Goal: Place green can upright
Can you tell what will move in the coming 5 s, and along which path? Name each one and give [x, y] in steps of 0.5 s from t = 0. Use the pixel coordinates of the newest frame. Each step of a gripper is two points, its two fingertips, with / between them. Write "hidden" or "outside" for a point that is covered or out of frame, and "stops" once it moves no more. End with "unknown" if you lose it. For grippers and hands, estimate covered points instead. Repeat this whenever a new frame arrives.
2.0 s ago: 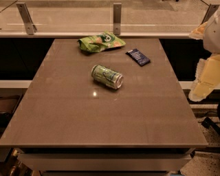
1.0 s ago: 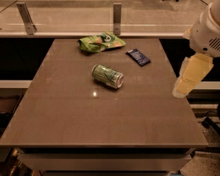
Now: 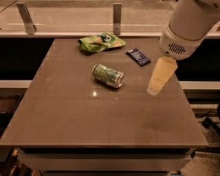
white gripper with yellow fingers: [152, 93]/[166, 41] [141, 94]/[156, 44] [131, 95]/[146, 47] [121, 96]/[137, 50] [113, 97]/[130, 53] [105, 97]/[124, 56] [97, 97]/[120, 58] [95, 96]/[118, 59] [93, 96]/[115, 61] [91, 95]/[115, 61] [91, 93]/[116, 61]

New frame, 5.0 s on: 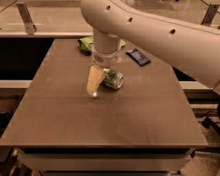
green soda can: [107, 77] [106, 78] [106, 79] [106, 79] [106, 79] [107, 76] [108, 73] [108, 69] [106, 64] [104, 58] [103, 57]
white gripper with yellow fingers: [91, 93]/[116, 61] [96, 90]/[113, 67] [100, 86]/[109, 73] [100, 86]/[109, 73] [100, 86]/[109, 73] [101, 84]/[109, 70] [102, 81]/[110, 68] [101, 77]/[109, 64] [99, 71]/[106, 59] [97, 66]/[104, 54] [96, 64]/[102, 52]

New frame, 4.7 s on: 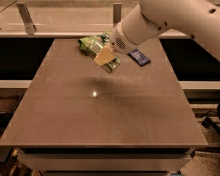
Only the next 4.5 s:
green soda can: [104, 57] [102, 57] [101, 58] [100, 59] [100, 61] stops
white gripper with yellow fingers: [96, 64]/[103, 52] [95, 64]/[101, 52] [94, 64]/[100, 52] [94, 65]/[99, 53] [95, 66]/[99, 54] [95, 67]/[99, 56] [96, 68]/[100, 57] stops

